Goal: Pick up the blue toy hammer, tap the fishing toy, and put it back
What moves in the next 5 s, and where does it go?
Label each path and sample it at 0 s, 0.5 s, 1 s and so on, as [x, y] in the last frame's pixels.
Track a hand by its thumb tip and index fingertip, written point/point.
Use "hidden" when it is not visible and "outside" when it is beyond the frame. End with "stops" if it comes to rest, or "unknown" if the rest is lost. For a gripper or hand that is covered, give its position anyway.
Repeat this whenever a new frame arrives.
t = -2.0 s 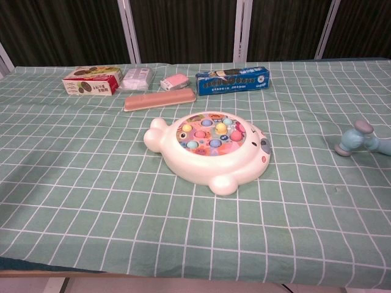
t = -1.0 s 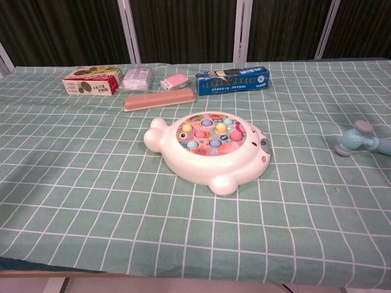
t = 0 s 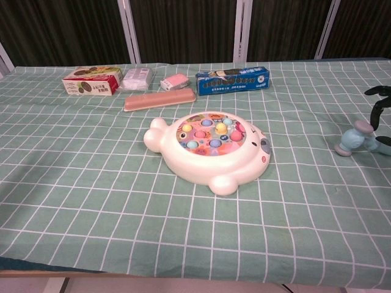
blue toy hammer: [367, 141] [367, 141] [367, 141] [367, 141] [368, 141] [368, 141] [368, 139] [368, 139] [368, 138] [364, 119] [316, 87]
five-fingered robot hand: [376, 139]/[373, 130] [370, 142]/[368, 131] [368, 144]/[366, 130] [366, 146]/[365, 130] [366, 146]/[366, 133] [365, 145]/[368, 135] [365, 144]/[368, 135] [365, 144]/[369, 134] [364, 144]/[369, 134] [359, 125]/[364, 116] [308, 92]/[311, 81]

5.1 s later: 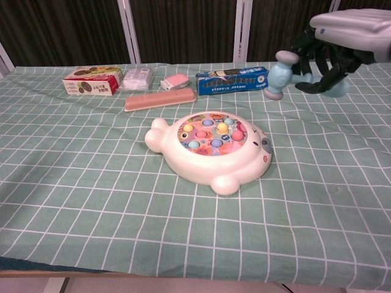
blue toy hammer: [304, 80] [261, 88] [251, 100] [252, 108] [265, 98] [268, 109] [271, 110] [292, 96] [331, 124] [332, 139] [333, 142]
five-fingered robot hand: [296, 85]/[298, 73] [250, 94]/[251, 82] [240, 107]/[241, 96] [241, 114]/[242, 103] [254, 104]/[254, 93] [257, 115]/[257, 104] [260, 116]/[260, 105] [283, 102]/[284, 90] [324, 129]/[326, 118] [325, 144]/[326, 133] [325, 148]/[327, 135]

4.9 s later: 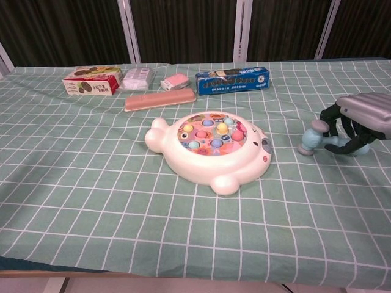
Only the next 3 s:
blue toy hammer: [332, 141] [334, 144] [338, 144] [341, 143] [340, 141] [338, 138] [338, 138]
five-fingered robot hand: [325, 146]/[327, 135] [327, 151]/[329, 136] [331, 150]/[332, 135] [335, 151]/[334, 134] [334, 147]/[333, 130] [337, 144]/[337, 127] [376, 137]/[359, 80]

